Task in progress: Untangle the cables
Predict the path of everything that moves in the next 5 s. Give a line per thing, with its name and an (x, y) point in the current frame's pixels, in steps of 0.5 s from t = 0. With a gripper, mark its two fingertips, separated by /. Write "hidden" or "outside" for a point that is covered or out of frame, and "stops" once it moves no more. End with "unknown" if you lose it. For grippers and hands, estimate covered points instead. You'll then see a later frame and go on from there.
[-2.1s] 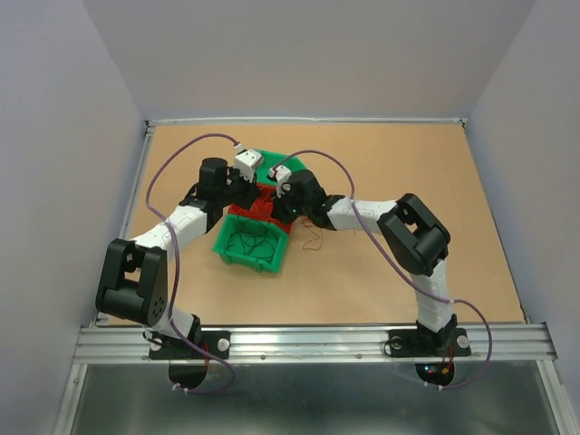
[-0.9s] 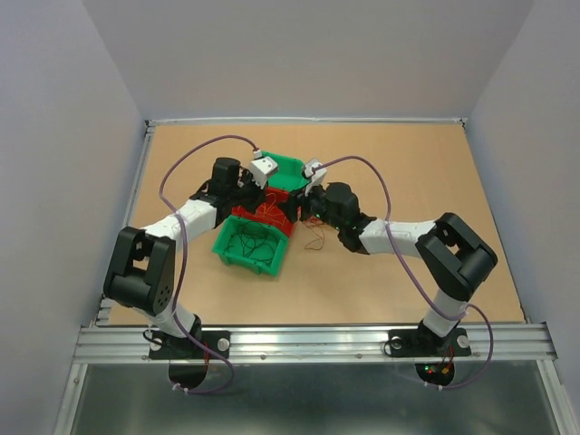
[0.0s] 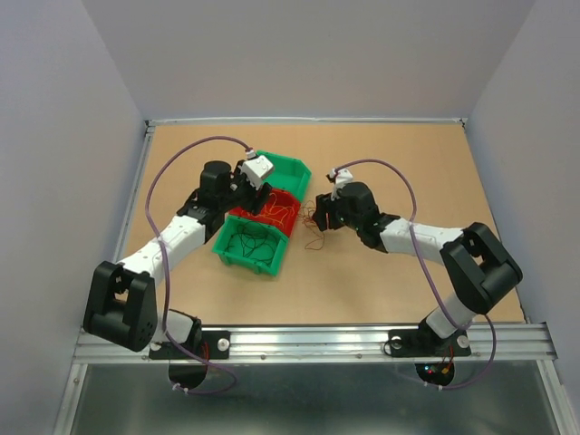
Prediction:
thin red cable: (313, 227) (319, 226) (327, 234) (324, 240) (322, 242) (320, 243) (321, 199) (301, 85) (291, 102) (292, 143) (283, 156)
thin yellow cable: (332, 223) (333, 231) (340, 246) (337, 252) (337, 253) (336, 255) (321, 236) (339, 211) (347, 220) (349, 231) (349, 231)
thin dark brown cable: (314, 223) (318, 222) (327, 232) (324, 237) (322, 239) (320, 243) (307, 232) (334, 203) (346, 200) (351, 203) (351, 203)
thin red cable: (314, 227) (320, 227) (328, 237) (325, 243) (323, 244) (321, 246) (308, 233) (335, 204) (347, 206) (352, 213) (352, 213)
thin orange cable: (317, 225) (321, 227) (330, 238) (326, 244) (325, 245) (323, 247) (310, 234) (335, 205) (348, 207) (353, 215) (353, 215)
robot's left gripper: (257, 183)/(271, 197) (294, 177)/(308, 197) (312, 200)/(322, 222) (310, 194)/(321, 218) (301, 183)/(315, 208) (327, 214)/(327, 214) (330, 170)/(330, 170) outside (279, 52)/(279, 52) (277, 114)/(277, 114) (267, 130)/(267, 130)
robot's right gripper: (313, 216)/(328, 210) (328, 210)/(328, 210) (339, 214)/(339, 214) (334, 220)/(334, 220) (329, 222)/(329, 222) (322, 227)/(322, 227) (310, 233)/(319, 221) (340, 203)/(340, 203) (362, 195)/(379, 196) (368, 193)/(387, 195) (365, 194)/(384, 195)

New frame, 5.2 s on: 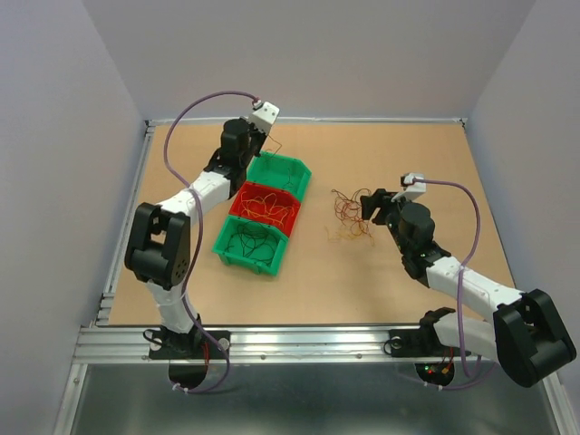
thin red cable: (279, 161) (279, 173) (282, 177) stops
thin yellow cable: (349, 231) (349, 231) (349, 231) (349, 231) (349, 231) (349, 231) (343, 228) (345, 228) (354, 231) (351, 227) (349, 218)
thin dark brown cable: (351, 203) (351, 203) (351, 203) (351, 203) (351, 203) (350, 204) (342, 203) (343, 201) (347, 196) (346, 192) (350, 191)
thin red cable: (352, 213) (352, 213) (352, 213) (352, 213) (352, 213) (352, 213) (345, 210) (344, 206) (348, 201) (348, 197) (352, 194)
thin orange cable: (353, 215) (353, 215) (353, 215) (353, 215) (353, 215) (353, 215) (346, 212) (345, 207) (349, 202) (349, 198) (353, 195)
robot's left gripper: (255, 130)/(255, 130) (251, 149)/(251, 149) (270, 139)/(270, 139) (282, 174)/(282, 174) (274, 160)/(279, 173) (293, 162)/(303, 178) (301, 188)/(312, 203) (312, 196)/(320, 214) (319, 201)/(325, 222) (322, 205)/(331, 232) (338, 201)/(345, 225)
robot's right gripper: (363, 195)/(382, 195) (361, 196)/(379, 196) (359, 197)/(378, 197) (358, 197)/(377, 196) (353, 202)/(373, 200) (352, 205)/(371, 206) (339, 222)/(339, 222) (347, 209)/(347, 209) (354, 201)/(354, 201) (352, 197)/(352, 197) (349, 197)/(349, 197)

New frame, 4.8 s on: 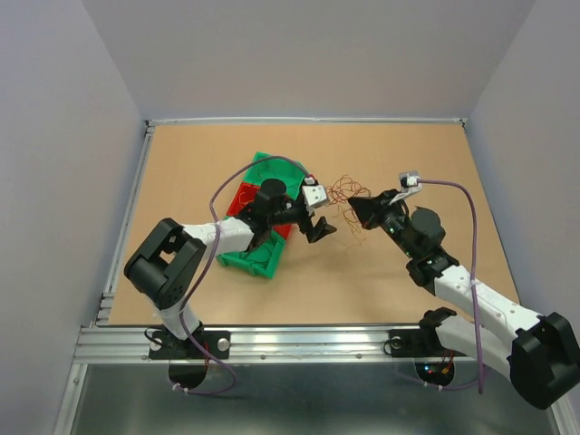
thin yellow cable: (349, 224) (343, 208) (298, 169) (301, 168) (282, 191) (272, 212) (271, 210) stops
thin dark brown cable: (345, 190) (354, 193) (353, 198) (353, 198) (353, 198) (353, 198) (353, 198) (353, 198) (353, 198) (338, 207) (304, 233)
thin red cable: (347, 195) (370, 196) (463, 210) (406, 209) (378, 232) (368, 242) stops
thin orange cable: (348, 196) (371, 196) (465, 208) (407, 207) (378, 233) (368, 244) stops
robot's left gripper: (327, 202)/(337, 229) (344, 219)/(344, 219) (294, 172)/(294, 172) (294, 167)/(294, 167) (272, 182)/(272, 182) (258, 207)/(258, 207) (254, 198)/(257, 209) (247, 175)/(253, 192) (267, 148)/(293, 172) (253, 158)/(282, 176) (226, 151)/(259, 162)
robot's right gripper: (350, 196)/(350, 196) (356, 199)/(356, 199) (453, 211)/(453, 211) (403, 211)/(405, 211) (365, 214)/(390, 214) (363, 210)/(387, 209) (357, 214)/(381, 212) (352, 213)/(379, 211) (350, 191)/(377, 196) (355, 189)/(355, 189) (286, 211)/(286, 211)

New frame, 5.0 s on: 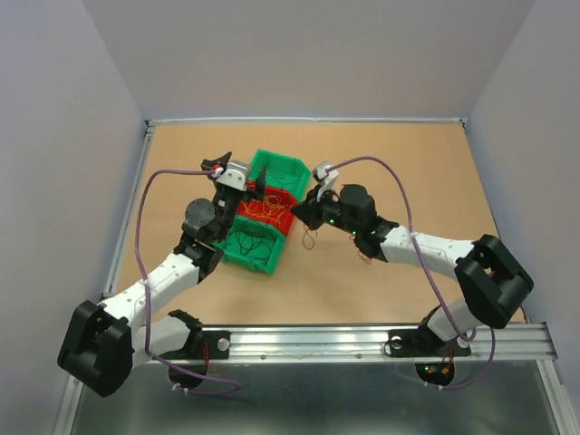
joined green and red bins: (263, 209) (262, 209) (245, 201) (256, 211) stops
thin red cable: (278, 177) (277, 176) (255, 167) (259, 176) stops
thin yellow cable: (269, 209) (260, 202) (247, 193) (252, 205) stops
thin dark brown cable: (307, 232) (267, 251) (237, 240) (256, 251) stops
robot's left gripper: (231, 152)/(264, 164) (191, 143)/(224, 146) (196, 144)/(227, 148) (199, 145)/(230, 149) (202, 146)/(233, 151) (216, 149)/(245, 159) (222, 152)/(250, 163) (223, 152)/(250, 163) (237, 154)/(262, 167) (253, 158)/(275, 176) (254, 159)/(276, 177)
robot's right gripper: (293, 207)/(293, 207) (251, 234)/(251, 234) (241, 242)/(242, 239) (256, 255)/(260, 243) (248, 239)/(254, 226) (303, 216)/(332, 206) (352, 246)/(384, 247) (382, 242)/(382, 242) (357, 215)/(357, 215) (344, 244)/(374, 242) (342, 251)/(342, 251)

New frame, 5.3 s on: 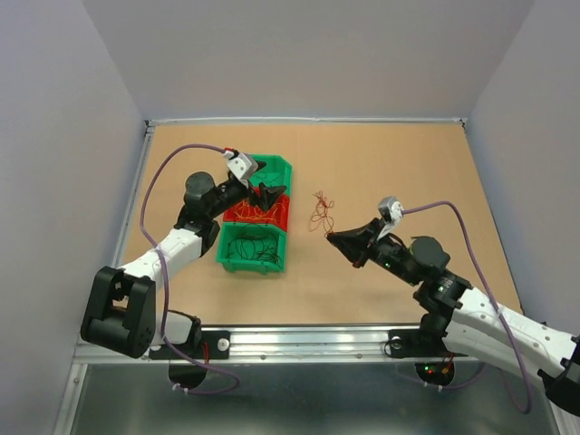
thin red cable: (322, 214) (327, 230) (316, 243) (312, 245) (350, 216) (341, 220) (327, 224) (331, 216) (303, 189) (267, 159) (271, 170)
thin orange cable: (322, 213) (327, 225) (317, 238) (314, 241) (351, 214) (345, 215) (331, 218) (335, 214) (365, 213) (402, 214) (386, 215)
robot's left gripper: (267, 164)/(286, 186) (287, 181)/(298, 211) (302, 199)/(305, 232) (313, 224)/(313, 227) (286, 183)/(286, 183) (308, 197)/(312, 227) (321, 209)/(320, 239) (331, 223)/(331, 223) (237, 158)/(237, 158) (225, 147)/(225, 147) (260, 158)/(260, 158)
robot's right gripper: (327, 234)/(327, 234) (325, 242)/(325, 242) (316, 256)/(316, 256) (312, 262)/(312, 262) (353, 221)/(353, 221) (340, 234)/(340, 234) (328, 238)/(328, 238) (330, 236)/(330, 236) (422, 215)/(422, 215) (405, 222)/(405, 222) (377, 227)/(377, 227)

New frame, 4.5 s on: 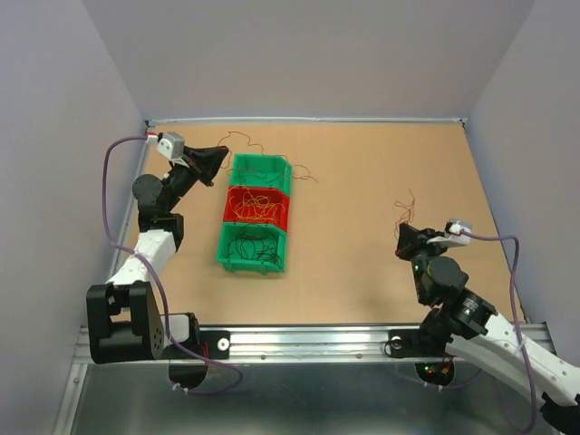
thin red cable: (265, 157) (271, 171) (271, 163) (277, 160) (266, 165) (245, 163) (253, 170) (258, 175) (258, 177) hidden hidden
thin orange cable: (404, 214) (385, 215) (370, 216) (367, 216) (363, 216) (362, 216) (359, 217) (354, 220) stops
robot's left gripper: (227, 147)/(227, 147) (260, 158)/(260, 158) (262, 147)/(262, 147) (264, 124)/(264, 124) (241, 147)/(241, 147) (215, 135)/(215, 135) (249, 148)/(249, 148) (243, 158)/(243, 158) (245, 170)/(245, 170) (255, 174)/(255, 174) (262, 170)/(261, 183)
robot's right gripper: (402, 223)/(402, 223) (376, 226)/(376, 226) (373, 224)/(373, 224) (370, 225)/(370, 225) (366, 224)/(366, 224) (365, 224)/(365, 224) (364, 225)/(364, 225) (358, 228)/(358, 228) stops

